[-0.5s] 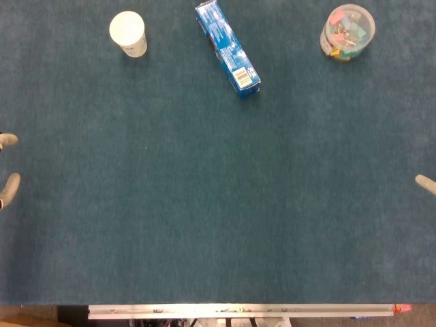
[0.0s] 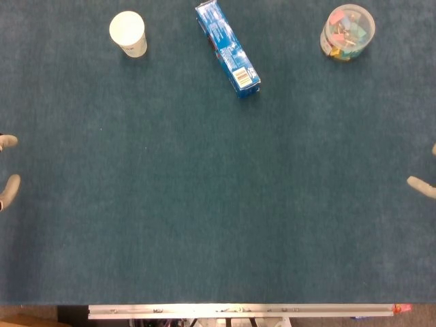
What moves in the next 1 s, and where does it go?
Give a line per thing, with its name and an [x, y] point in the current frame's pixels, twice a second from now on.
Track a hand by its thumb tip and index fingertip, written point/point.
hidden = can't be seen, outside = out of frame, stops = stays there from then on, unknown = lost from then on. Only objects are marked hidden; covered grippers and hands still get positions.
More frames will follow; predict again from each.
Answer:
left robot hand: [16, 177]/[15, 141] [11, 178]/[9, 142] [8, 179]/[5, 143]
right robot hand: [409, 180]/[434, 153] [349, 187]/[363, 160] [297, 176]/[321, 167]

